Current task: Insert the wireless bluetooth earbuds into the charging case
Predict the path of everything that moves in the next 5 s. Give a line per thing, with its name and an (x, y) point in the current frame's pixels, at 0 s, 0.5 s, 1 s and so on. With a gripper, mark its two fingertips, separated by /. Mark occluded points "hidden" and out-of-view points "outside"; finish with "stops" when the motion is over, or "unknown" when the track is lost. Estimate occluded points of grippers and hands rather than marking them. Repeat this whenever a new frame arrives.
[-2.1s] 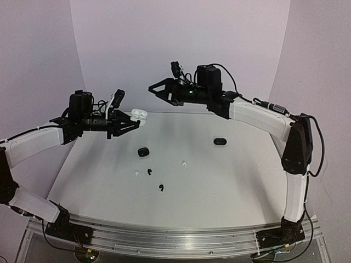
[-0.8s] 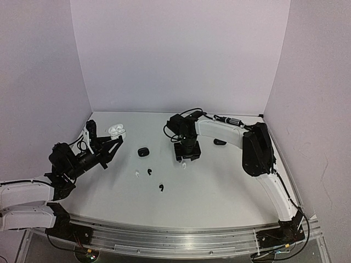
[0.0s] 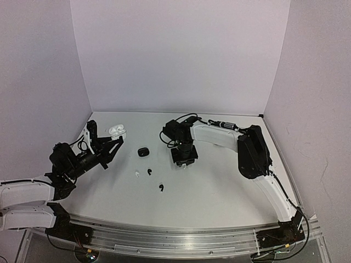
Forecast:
white charging case: (117, 133) (118, 133) (118, 133) (119, 132) (119, 125) (117, 119) (117, 117) (119, 117) (120, 118) (119, 116) (118, 115)
white earbud: (184, 164) (184, 164) (184, 164) hidden hidden hidden hidden hidden hidden (122, 105) (121, 107)
robot's left gripper: (118, 138)/(121, 140) (118, 138)/(121, 140) (118, 138)/(121, 140) (120, 137)/(123, 140) (119, 130)/(122, 133) (118, 121)/(122, 125) (119, 119)/(122, 123) (121, 122)/(124, 125) (121, 123)/(124, 126) (121, 121)/(123, 124) (121, 119)/(123, 123)
robot's right gripper: (180, 166)/(186, 165) (181, 165)/(185, 164) (179, 159)/(181, 158) (144, 92)/(146, 92) (121, 100)/(123, 100) (117, 102)/(119, 101) (119, 110)/(120, 109) (120, 113)/(121, 112) (120, 112)/(121, 111) (122, 107)/(124, 105) (122, 109)/(123, 107)

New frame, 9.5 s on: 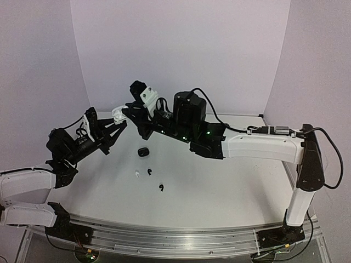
white earbud: (124, 107) (123, 105) (123, 99) (119, 104) (120, 104) (120, 104) (120, 104) (121, 105) (122, 107) stops
robot's right gripper: (125, 110)/(126, 108) (124, 107)/(125, 105) (123, 100)/(124, 99) (119, 108)/(120, 107) (121, 105)/(122, 104) (122, 105)/(123, 104) (122, 105)/(123, 104) (123, 107)/(125, 106) (123, 109)/(124, 108) (124, 113)/(125, 112) (123, 113)/(126, 110)

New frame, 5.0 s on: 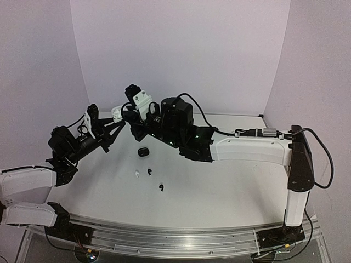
white charging case: (120, 114) (118, 112) (116, 109) (108, 105) (103, 106) stops
white earbud: (121, 109) (122, 108) (120, 106) (111, 103) (106, 104) stops
robot's left gripper: (120, 118)/(123, 122) (119, 116)/(122, 119) (116, 113)/(119, 116) (108, 109)/(112, 111) (103, 112)/(107, 113) stops
robot's right gripper: (123, 114)/(126, 111) (120, 112)/(127, 106) (115, 113)/(133, 102) (137, 93)/(151, 95) (132, 162)/(143, 161) (126, 167)/(133, 165) (129, 170)/(136, 168) (132, 174)/(137, 172) (134, 176)/(139, 174) (135, 176)/(138, 174) (135, 187)/(137, 185)

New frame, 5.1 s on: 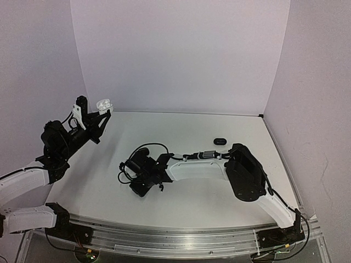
robot's left gripper: (104, 112)/(108, 114) (104, 112)/(108, 114) (105, 112)/(108, 114) (105, 114)/(109, 116) (105, 114)/(109, 116) (105, 114)/(109, 116) (105, 114)/(109, 116) (104, 110)/(107, 112) (103, 105)/(107, 107) stops
robot's right gripper: (136, 190)/(138, 187) (140, 204)/(144, 197) (136, 201)/(142, 194) (142, 200)/(149, 195) (144, 199)/(148, 196) (145, 198)/(147, 197) (142, 194)/(144, 192) (116, 108)/(119, 107) (97, 94)/(99, 93) (96, 91)/(98, 90) (97, 94)/(100, 93)

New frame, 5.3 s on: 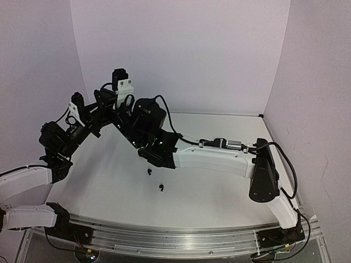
robot's left gripper: (103, 102)/(107, 104) (103, 100)/(107, 102) (105, 101)/(109, 103) (105, 101)/(109, 103) (105, 101)/(109, 104) (106, 103)/(110, 105) (106, 103)/(110, 106) (107, 103)/(111, 106) (107, 104)/(111, 107) (108, 105)/(112, 108) (111, 111)/(115, 114)
robot's right gripper: (97, 92)/(99, 92) (98, 91)/(101, 90) (98, 96)/(101, 95) (100, 90)/(102, 89) (99, 94)/(102, 93) (101, 98)/(104, 98) (101, 99)/(104, 98) (100, 99)/(105, 97) (99, 100)/(106, 98) (97, 100)/(107, 96) (91, 92)/(108, 83)

